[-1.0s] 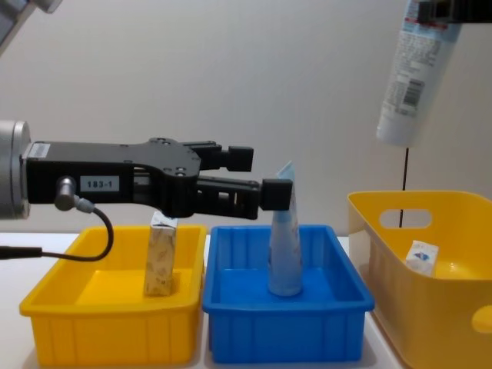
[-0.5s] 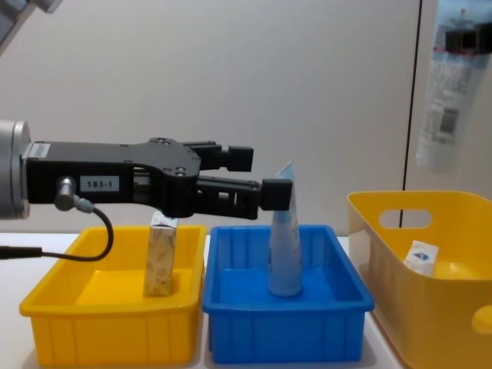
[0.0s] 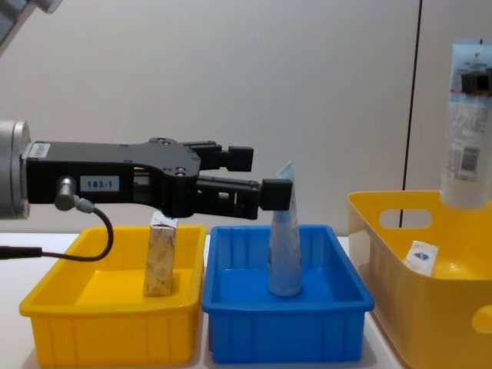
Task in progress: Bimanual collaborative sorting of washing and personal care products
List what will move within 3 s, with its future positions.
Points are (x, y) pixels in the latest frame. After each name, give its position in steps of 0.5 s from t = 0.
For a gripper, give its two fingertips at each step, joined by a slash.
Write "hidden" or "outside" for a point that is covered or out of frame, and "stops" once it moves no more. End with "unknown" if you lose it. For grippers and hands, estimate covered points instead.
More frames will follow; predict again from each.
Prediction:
right gripper: (463, 84)/(468, 81) (457, 93)/(475, 88) (450, 103)/(481, 96) (444, 112)/(487, 104) (433, 131)/(475, 121) (421, 150)/(462, 138) (412, 165)/(452, 151)

